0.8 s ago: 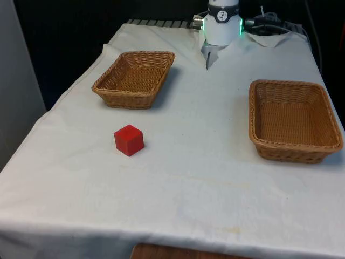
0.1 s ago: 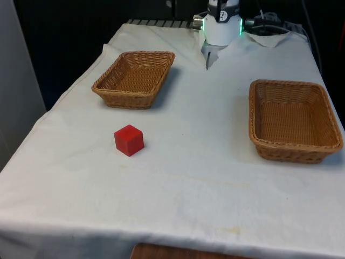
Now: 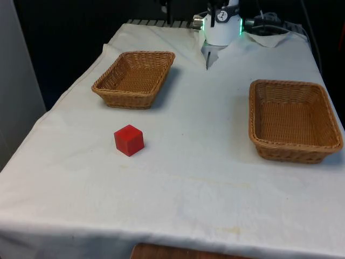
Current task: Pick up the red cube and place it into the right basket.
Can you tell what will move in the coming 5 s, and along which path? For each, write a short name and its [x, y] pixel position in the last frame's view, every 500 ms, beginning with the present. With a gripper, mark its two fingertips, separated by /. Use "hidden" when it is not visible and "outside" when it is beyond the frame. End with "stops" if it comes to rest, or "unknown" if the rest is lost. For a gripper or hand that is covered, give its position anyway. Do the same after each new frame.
red cube: [129, 140] [129, 140] [129, 140] [129, 140] [129, 140] [129, 140] [129, 140] [126, 140] [124, 135] [122, 112] [121, 86]
black robot gripper: [169, 23]/[212, 27] [153, 45]/[194, 50] [141, 66]/[180, 72] [133, 92]/[169, 99] [125, 115]/[159, 122] [119, 122]/[152, 132] [115, 133]/[145, 144] [114, 136]/[138, 147] [113, 132]/[132, 142] [111, 111]/[129, 120] [109, 85]/[129, 93]

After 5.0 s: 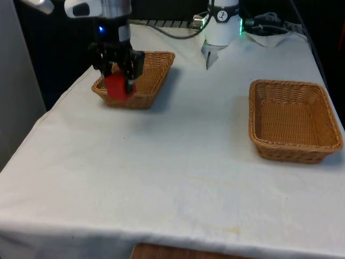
red cube: [121, 86] [124, 80] [127, 74] [128, 65] [130, 61] [131, 63] [135, 68] [140, 75] [142, 78] stops
black robot gripper: [109, 85]/[129, 93] [112, 79]/[132, 87] [116, 73]/[135, 80] [118, 64]/[136, 71] [119, 59]/[138, 66] [121, 62]/[139, 69] [126, 67]/[143, 74] [129, 73]/[150, 79] [127, 71]/[152, 76] [124, 65]/[152, 69] [127, 60]/[157, 63]

